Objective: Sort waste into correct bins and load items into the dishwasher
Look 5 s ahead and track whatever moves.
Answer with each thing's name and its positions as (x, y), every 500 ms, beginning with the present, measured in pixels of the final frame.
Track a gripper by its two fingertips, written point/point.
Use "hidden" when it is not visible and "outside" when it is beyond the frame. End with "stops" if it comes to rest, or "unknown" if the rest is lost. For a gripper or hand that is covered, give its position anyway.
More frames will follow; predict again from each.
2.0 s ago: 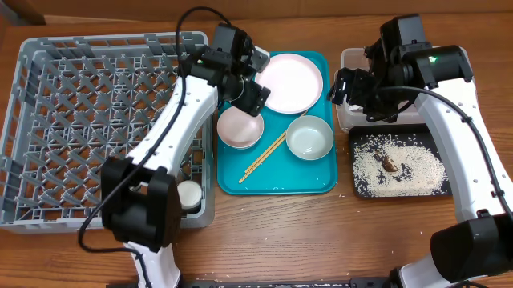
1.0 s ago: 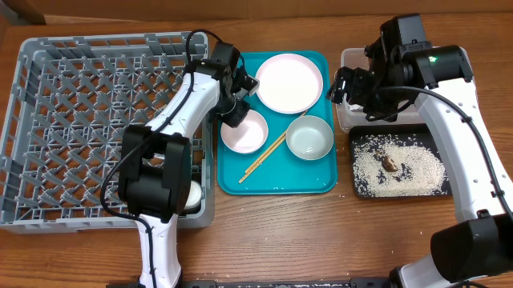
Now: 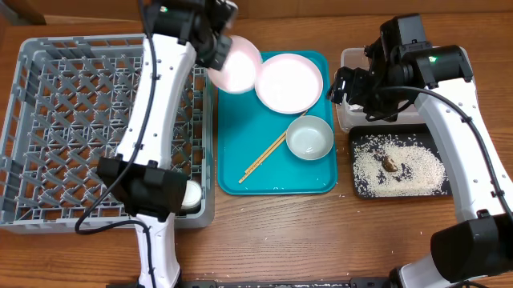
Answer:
small pink bowl: (235, 65) hidden (139, 29) (145, 33) (155, 34) (161, 37) (162, 43) (162, 49) (167, 52) (175, 54) (183, 55)
robot's left gripper: (205, 53)/(205, 53) (136, 23)/(136, 23) (126, 37)/(126, 37) (136, 44)/(136, 44) (144, 40)/(145, 40) (149, 45)/(149, 45) (152, 54)/(152, 54) (150, 49)/(150, 50) (155, 55)/(158, 56) (157, 55)/(179, 65) (174, 57)/(198, 71)

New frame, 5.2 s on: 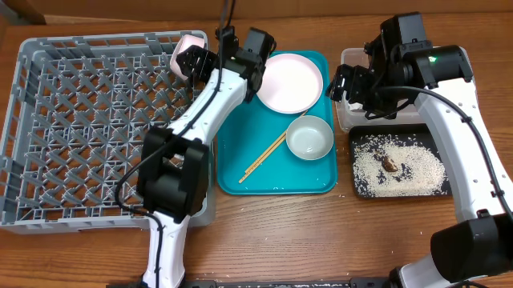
pale grey bowl: (309, 138) (309, 138) (309, 138) (309, 138) (307, 140) (217, 103) (147, 77) (155, 88) (162, 92) (169, 95) (179, 104)
robot's left gripper: (179, 60)/(208, 72) (252, 95)/(286, 103) (283, 125)/(302, 128) (287, 130)/(294, 131) (286, 135)/(286, 135) (191, 96)/(191, 96) (134, 87)/(134, 87) (146, 97)/(146, 97) (152, 100)/(152, 100) (158, 103)/(158, 103) (161, 114)/(189, 109)
robot's right gripper: (327, 94)/(363, 106) (375, 79)/(413, 97) (401, 78)/(440, 101) (400, 79)/(440, 102) (400, 79)/(440, 102) (402, 72)/(441, 94) (403, 66)/(442, 87) stops

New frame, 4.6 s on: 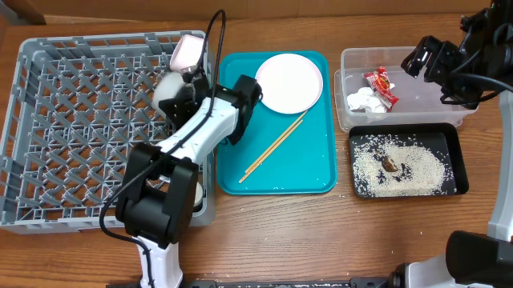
pale grey bowl: (171, 95) (181, 107) (186, 112) (186, 112) (186, 112) (186, 112) (186, 112) hidden (186, 112) stops
pink plate: (289, 83) (289, 83) (289, 83) (289, 83) (289, 83) (289, 83) (286, 86) (252, 51) (165, 61) (125, 54) (125, 57)
robot's left gripper: (162, 106)/(165, 105) (162, 114)/(190, 110) (199, 74)/(240, 74) (253, 75)/(287, 74) (252, 92)/(274, 85) (255, 101)/(264, 98) (255, 95)/(255, 95) (215, 33)/(216, 33) (121, 41)/(121, 41) (83, 39)/(83, 39) (97, 52)/(97, 52)

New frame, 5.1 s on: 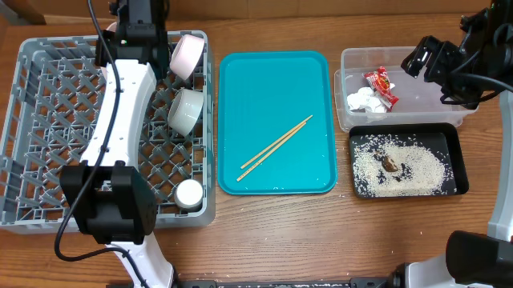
pink plate: (126, 58) (140, 74) (140, 74) hidden (140, 74) stops
wooden chopstick: (277, 142) (277, 142) (277, 142) (277, 142) (277, 142) (277, 142) (277, 142) (277, 142) (277, 142) (274, 137) (267, 123)
robot's left gripper: (101, 55)/(101, 55) (116, 58)/(129, 61) (121, 47)/(152, 51) (224, 56)/(257, 74) (253, 110)/(273, 131) (257, 124)/(272, 144) (261, 124)/(275, 141) (260, 127)/(274, 144) (259, 126)/(276, 144) (260, 124)/(277, 142) (271, 130)/(272, 132)

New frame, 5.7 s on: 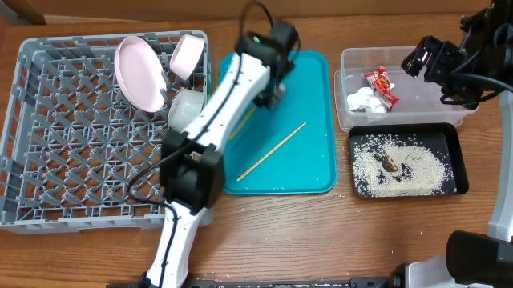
wooden chopstick: (258, 104) (216, 123) (175, 142) (152, 152) (154, 152) (157, 158) (163, 162) stops
robot's left gripper: (259, 100)/(259, 100) (171, 87)/(172, 87) (153, 127)/(153, 127) (154, 143)/(154, 143) (155, 145)/(156, 145) (134, 131)/(169, 130) (219, 108)/(251, 120) (250, 144)/(267, 158) (255, 141)/(268, 153) (251, 144)/(264, 157) (256, 152)/(267, 165)

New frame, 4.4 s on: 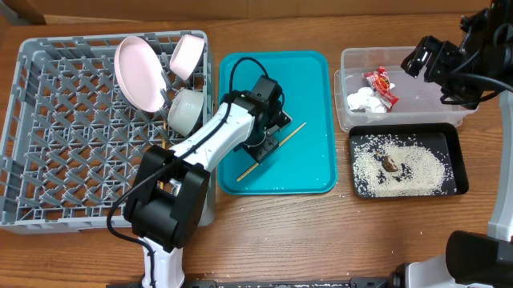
wooden chopstick: (271, 152) (271, 152) (271, 152) hidden hidden hidden (146, 159) (155, 166) (161, 168) stops
robot's left gripper: (252, 143)/(265, 156) (256, 151)/(268, 165) (261, 159)/(262, 159) (264, 138)/(264, 138) (183, 104)/(183, 104) (143, 154)/(143, 154) (136, 165)/(149, 164) (132, 132)/(144, 131) (130, 100)/(177, 98) stops
robot's right gripper: (403, 66)/(442, 88) (403, 66)/(441, 88) (403, 66)/(442, 88) (403, 66)/(441, 88) (403, 66)/(442, 88) (403, 66)/(442, 88) (403, 66)/(442, 88) (403, 66)/(441, 88) (403, 66)/(442, 88) (403, 67)/(444, 87) (416, 64)/(473, 67)

